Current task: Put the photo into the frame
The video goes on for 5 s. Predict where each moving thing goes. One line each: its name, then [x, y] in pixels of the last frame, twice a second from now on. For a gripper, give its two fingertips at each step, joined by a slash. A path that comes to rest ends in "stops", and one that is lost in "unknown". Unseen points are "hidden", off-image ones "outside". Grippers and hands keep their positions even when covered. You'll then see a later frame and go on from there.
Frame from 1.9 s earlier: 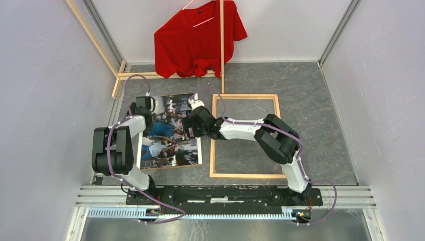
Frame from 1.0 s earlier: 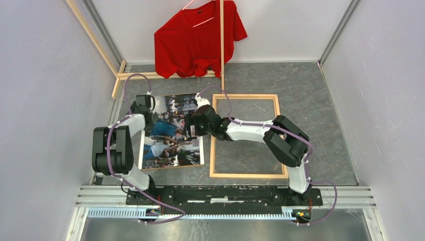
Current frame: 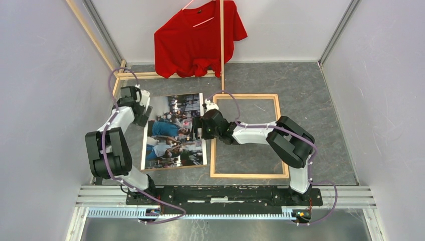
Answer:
robot's right gripper: [191, 134]/[207, 132] [190, 135]/[205, 133] [188, 134]/[203, 134] [188, 134]/[203, 133] [187, 138]/[202, 134] [189, 139]/[204, 135] [187, 141]/[202, 137] [187, 142]/[202, 138] [185, 142]/[199, 138] [185, 141]/[198, 140] [187, 143]/[197, 146]

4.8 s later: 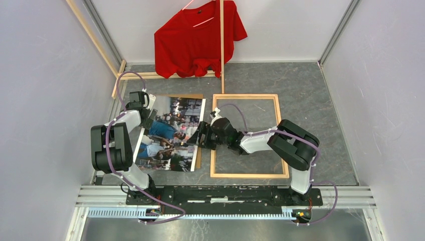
printed photo: [170, 132] [170, 133] [170, 134] [170, 134] [170, 134] [170, 134] [188, 124] [238, 97] [278, 76] [260, 94] [239, 112]
robot's left gripper: [131, 120]/[146, 126] [131, 120]/[146, 126] [131, 120]/[146, 126] [131, 120]/[146, 126] [131, 120]/[146, 126] [131, 120]/[146, 126] [133, 120]/[147, 127] [121, 109]/[139, 114] [123, 108]/[141, 112] [127, 117]/[145, 121] [128, 120]/[145, 124]
robot's right gripper: [187, 142]/[198, 145] [188, 144]/[198, 148] [188, 148]/[197, 152] [189, 155]/[200, 159] [186, 168]/[197, 171] [182, 169]/[191, 173] [185, 165]/[187, 166] [181, 145]/[181, 145] [266, 104]/[266, 104] [260, 125]/[260, 125] [240, 150]/[240, 150]

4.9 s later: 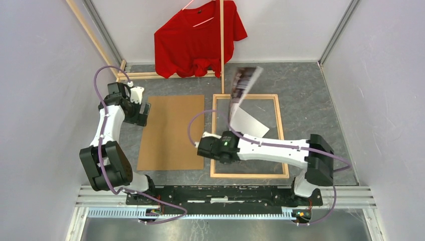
printed photo: [244, 110] [223, 126] [229, 136] [229, 136] [229, 136] [229, 136] [229, 136] [227, 134] [228, 130] [231, 131] [236, 133]
robot's right gripper: [242, 147]/[242, 147] [247, 162]/[247, 162] [231, 182]/[241, 163] [196, 167]/[203, 150] [201, 159]/[205, 147] [207, 161]/[210, 150] [209, 157]/[211, 150] [203, 148]/[204, 147] [203, 138]/[203, 138] [202, 134]/[202, 134] [212, 124]/[212, 124]

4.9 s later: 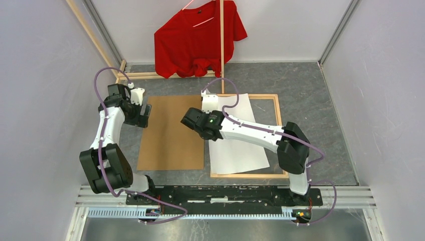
printed photo: [235, 133] [241, 133] [246, 133] [252, 133] [249, 134] stops
brown backing board: [173, 132] [173, 132] [173, 132] [173, 132] [173, 132] [173, 132] [173, 132] [173, 132] [172, 130] [174, 126] [186, 129]
robot's left gripper: [129, 121]/[147, 125] [129, 121]/[147, 125] [129, 121]/[147, 125] [129, 121]/[147, 125] [130, 121]/[147, 125] [127, 122]/[144, 126] [120, 133]/[137, 135] [125, 131]/[141, 134] [128, 128]/[143, 131] [134, 124]/[149, 129] [146, 119]/[159, 127]
robot's right gripper: [210, 124]/[210, 124] [224, 123]/[224, 123] [229, 121]/[229, 121] [230, 124]/[230, 124] [218, 126]/[236, 126] [203, 128]/[221, 126] [188, 140]/[205, 136] [187, 139]/[204, 137] [187, 139]/[202, 141] [183, 128]/[194, 131] [201, 135]/[211, 140]

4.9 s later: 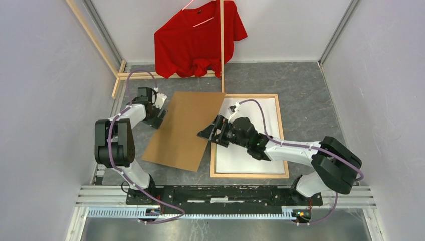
brown backing board: [185, 129] [194, 131] [195, 132] [195, 132] [195, 132] [194, 132] [189, 130] [183, 126] [180, 123] [178, 120] [174, 118]
robot's left gripper: [144, 120]/[158, 127] [151, 120]/[164, 127] [152, 120]/[165, 127] [151, 120]/[165, 127] [151, 120]/[165, 127] [152, 120]/[165, 127] [154, 123]/[168, 132] [157, 113]/[170, 125] [156, 145]/[162, 167] [160, 143]/[168, 163] [165, 146]/[166, 150]
robot's right gripper: [198, 134]/[209, 139] [209, 139]/[221, 144] [214, 141]/[229, 144] [213, 142]/[226, 146] [211, 144]/[222, 147] [210, 142]/[219, 145] [212, 144]/[212, 144] [207, 134]/[207, 134] [199, 126]/[199, 126] [188, 125]/[188, 125] [185, 124]/[185, 124]

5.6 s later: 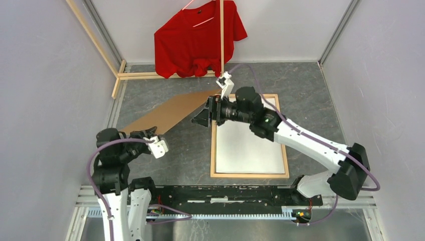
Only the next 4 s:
brown backing board: [170, 116] [167, 122] [166, 125] [167, 125] [165, 116] [170, 101] [187, 99] [209, 116] [241, 123]
robot's left gripper: [157, 127]/[157, 127] [156, 133]/[156, 133] [156, 135]/[156, 135] [156, 136]/[156, 136] [153, 118]/[156, 132] [128, 71]/[148, 90] [103, 47]/[132, 59] [121, 73]/[144, 82] [149, 102]/[164, 112]
robot's right gripper: [191, 121]/[202, 116] [206, 135]/[208, 111] [194, 149]/[192, 129] [192, 132]/[192, 121] [190, 124]/[190, 124] [189, 106]/[189, 106] [202, 92]/[202, 92] [229, 101]/[229, 101] [263, 111]/[263, 111]

